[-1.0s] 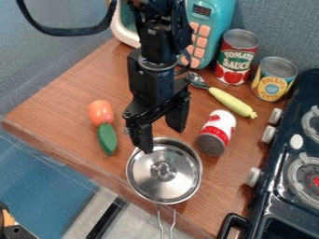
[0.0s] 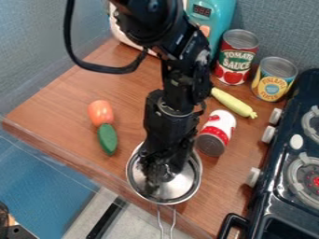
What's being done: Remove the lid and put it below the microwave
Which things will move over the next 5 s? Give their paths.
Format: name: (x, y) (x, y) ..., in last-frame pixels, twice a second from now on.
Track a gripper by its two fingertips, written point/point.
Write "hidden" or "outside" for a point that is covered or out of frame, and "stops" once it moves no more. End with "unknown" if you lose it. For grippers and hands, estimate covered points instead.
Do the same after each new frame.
round steel lid: (163, 173) (160, 176) (158, 179) (158, 179) (158, 179) (158, 179) (158, 179) (159, 177) (159, 174) (155, 138) (140, 88)
black robot gripper: (154, 185)/(176, 172) (154, 156)/(169, 149) (155, 128)/(161, 126) (151, 140)/(158, 138) (149, 157)/(161, 151) (148, 180)/(176, 164) (152, 188)/(175, 176) (159, 184)/(169, 179) (160, 179)/(167, 176) (154, 142)/(162, 139) (138, 95)/(145, 91)

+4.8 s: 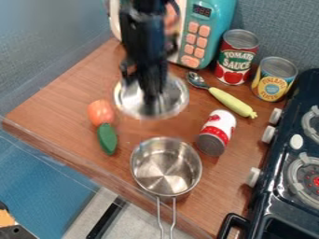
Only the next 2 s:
round steel lid: (152, 96) (123, 77) (107, 68) (109, 69) (111, 69)
black robot gripper: (150, 102)/(157, 99) (121, 83)/(128, 80) (107, 73)/(112, 69) (109, 74)/(114, 70) (110, 78)/(118, 69)

